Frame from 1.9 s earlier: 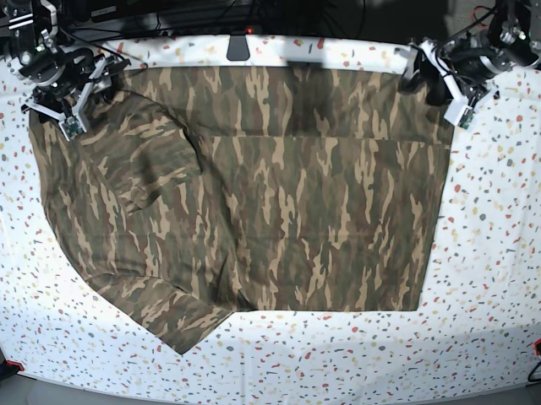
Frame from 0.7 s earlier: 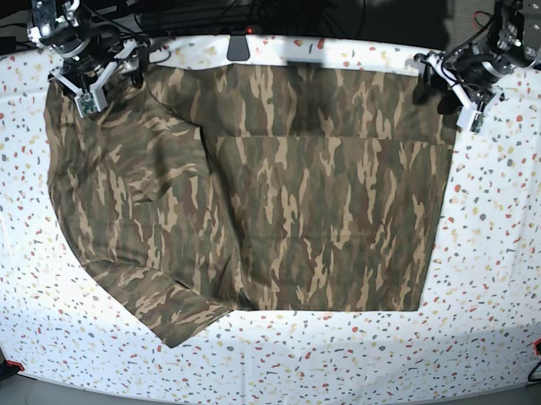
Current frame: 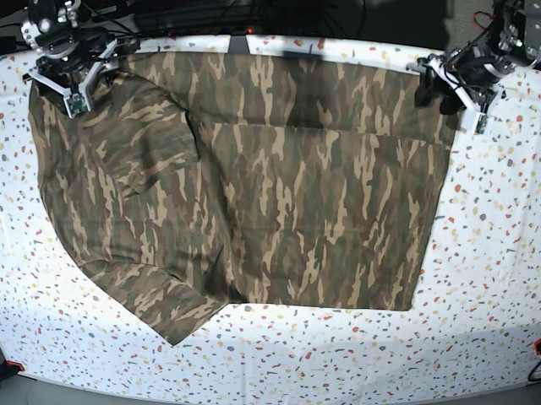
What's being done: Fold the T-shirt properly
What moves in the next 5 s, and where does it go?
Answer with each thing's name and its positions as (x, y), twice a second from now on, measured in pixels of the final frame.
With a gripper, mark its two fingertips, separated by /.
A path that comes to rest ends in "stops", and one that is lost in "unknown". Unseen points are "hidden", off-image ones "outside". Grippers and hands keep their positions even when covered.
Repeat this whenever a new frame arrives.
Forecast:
robot's left gripper: (439, 100)/(418, 92) (441, 151)/(418, 139) (472, 295)/(444, 286) (466, 331)/(447, 335) (402, 320)/(381, 317) (406, 282)/(386, 284) (447, 275)/(429, 272) (415, 248)/(396, 242) (430, 215)/(411, 209) (442, 198)/(423, 191) (454, 302)/(438, 303)
robot's right gripper: (109, 79)/(78, 92) (121, 137)/(85, 151) (107, 214)/(68, 223) (111, 209)/(72, 217) (113, 198)/(75, 205) (118, 192)/(81, 199) (136, 200)/(98, 207) (146, 197)/(108, 203) (146, 198)/(108, 204) (144, 207)/(106, 212) (145, 212)/(107, 217)

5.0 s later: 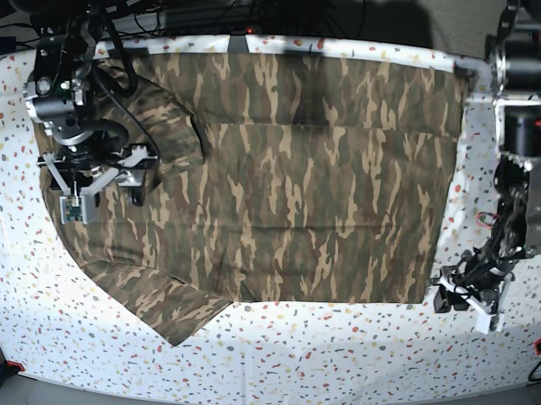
camouflage T-shirt: (242, 180) (242, 180) (242, 180) (242, 180) (242, 180) (242, 180) (242, 180) (241, 181) (244, 175) (249, 164) (254, 152)
robot's left gripper: (454, 302)/(438, 303) (428, 283)/(408, 287) (403, 275)/(385, 279) (408, 275)/(393, 277) (403, 280)/(402, 280) (404, 280)/(403, 280) (404, 280)/(403, 280) (403, 280)/(402, 280) (414, 289)/(413, 289) (431, 276)/(430, 276) (447, 232)/(446, 231)
robot's right gripper: (145, 212)/(107, 217) (148, 207)/(110, 213) (149, 206)/(111, 212) (150, 206)/(112, 213) (138, 252)/(99, 257) (108, 274)/(80, 272) (92, 251)/(68, 245) (88, 245)/(87, 244) (93, 254)/(92, 254) (82, 236)/(81, 237) (82, 210)/(81, 211)

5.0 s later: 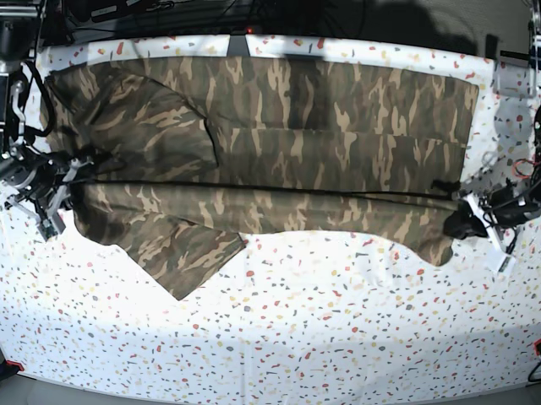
camouflage T-shirt: (254, 152) (252, 137) (252, 131) stops
robot's left gripper: (447, 232)/(446, 231) (456, 193)/(455, 192) (468, 182)/(455, 174) (456, 203)/(438, 194) (422, 204)/(405, 196) (414, 196)/(397, 189) (414, 196)/(397, 189) (424, 208)/(406, 199) (429, 228)/(410, 217) stops
robot's right gripper: (82, 210)/(81, 211) (64, 183)/(63, 183) (78, 157)/(60, 167) (79, 220)/(60, 226) (96, 269)/(79, 269) (161, 257)/(145, 260) (163, 249)/(163, 249) (181, 264)/(181, 264) (172, 274)/(160, 279) (182, 243)/(166, 250) (185, 258)/(185, 259)

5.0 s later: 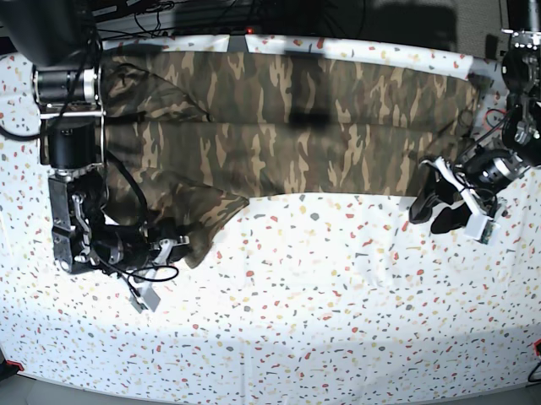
camouflage T-shirt: (253, 131) (254, 127) (259, 120) (261, 116) (261, 115) (261, 114) (261, 117) stops
robot's left gripper: (429, 225)/(410, 214) (432, 222)/(413, 211) (433, 227)/(414, 216) (433, 227)/(414, 216) (435, 198)/(416, 187) (437, 185)/(418, 174) (436, 188)/(418, 177) (436, 193)/(417, 182) stops
robot's right gripper: (185, 258)/(185, 259) (204, 224)/(204, 225) (172, 123)/(172, 124) (123, 63)/(123, 64) (130, 31)/(130, 32) outside (113, 131)/(113, 132) (93, 181)/(92, 181) (131, 150)/(130, 150) (113, 118)/(113, 118) (95, 122)/(81, 137)

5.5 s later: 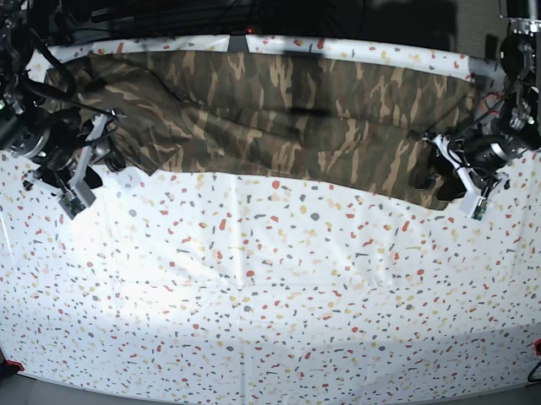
camouflage T-shirt: (261, 118) (260, 121) (257, 138) (265, 161) (268, 159) (266, 163) (264, 167) (266, 171) (283, 174) (292, 175) (286, 160)
robot's left gripper: (435, 193)/(416, 183) (400, 148)/(380, 141) (413, 157)/(395, 153) (438, 175)/(421, 171) (451, 124)/(430, 118) (461, 123)/(439, 118) (445, 119)/(422, 116) (431, 150)/(411, 148) (470, 152)/(452, 148) (468, 148)/(449, 144) (464, 150)/(445, 145)
robot's right gripper: (121, 171)/(102, 186) (157, 107)/(137, 119) (156, 128)/(138, 137) (200, 152)/(182, 161) (202, 151)/(183, 160) (202, 151)/(183, 160) (202, 151)/(184, 160) (205, 152)/(186, 161) (232, 159)/(214, 167) (211, 157)/(192, 164) (188, 144)/(170, 149)

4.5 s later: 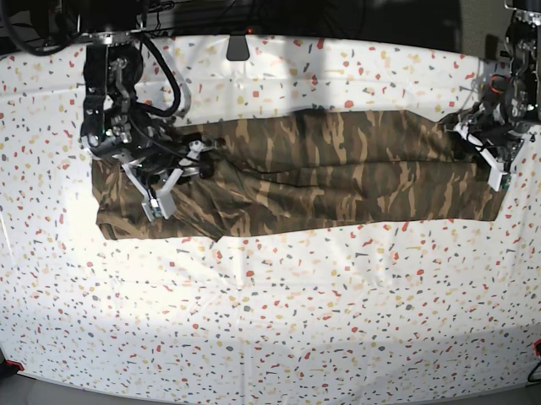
camouflage T-shirt: (292, 175) (286, 160) stops
robot's left gripper: (468, 148)/(449, 144) (464, 150)/(445, 145) (470, 195)/(449, 186) (500, 206)/(479, 200) (500, 211)/(482, 211) (490, 238)/(474, 241) (472, 225)/(455, 227) (468, 223)/(467, 223) (480, 209)/(479, 208) (484, 149)/(483, 149) (504, 124)/(503, 123)
robot's right gripper: (211, 157)/(192, 164) (188, 144)/(170, 149) (179, 204)/(158, 213) (186, 220)/(165, 229) (190, 215)/(169, 225) stops

